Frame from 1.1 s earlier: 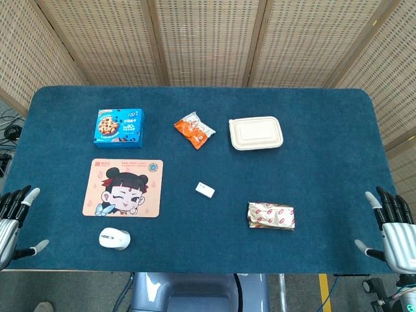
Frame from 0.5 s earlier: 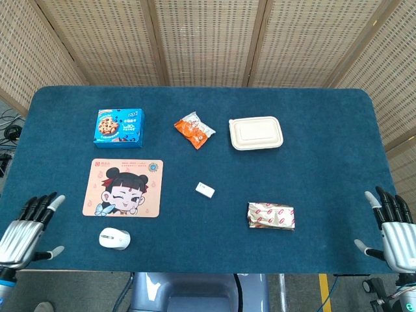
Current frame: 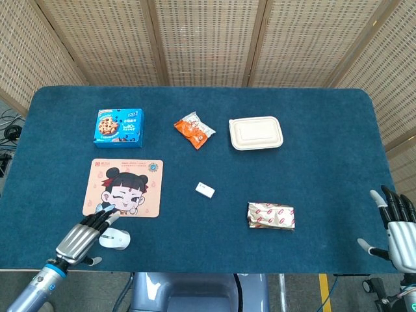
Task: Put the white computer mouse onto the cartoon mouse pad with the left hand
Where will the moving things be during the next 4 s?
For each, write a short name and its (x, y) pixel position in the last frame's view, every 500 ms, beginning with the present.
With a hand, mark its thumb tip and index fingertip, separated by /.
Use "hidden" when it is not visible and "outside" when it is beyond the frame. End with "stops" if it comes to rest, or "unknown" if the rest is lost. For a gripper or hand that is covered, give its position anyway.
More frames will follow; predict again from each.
white computer mouse: (114, 239) (114, 239) (115, 233) (109, 215) hidden hidden (121, 190) stops
left robot hand: (101, 259)/(119, 213) (109, 254)/(125, 228) (110, 243)/(126, 222) (104, 214)/(122, 206) (109, 198)/(125, 194) (116, 195)/(132, 192) (122, 197)/(139, 195) (119, 191)/(147, 181) (91, 178)/(108, 147)
right robot hand: (358, 240)/(371, 191) (363, 238)/(377, 189) (366, 236)/(381, 188) (372, 231)/(390, 185) (378, 227)/(398, 182) (380, 226)/(401, 181) (380, 226)/(401, 181) (379, 227)/(399, 181) (370, 229)/(387, 183)

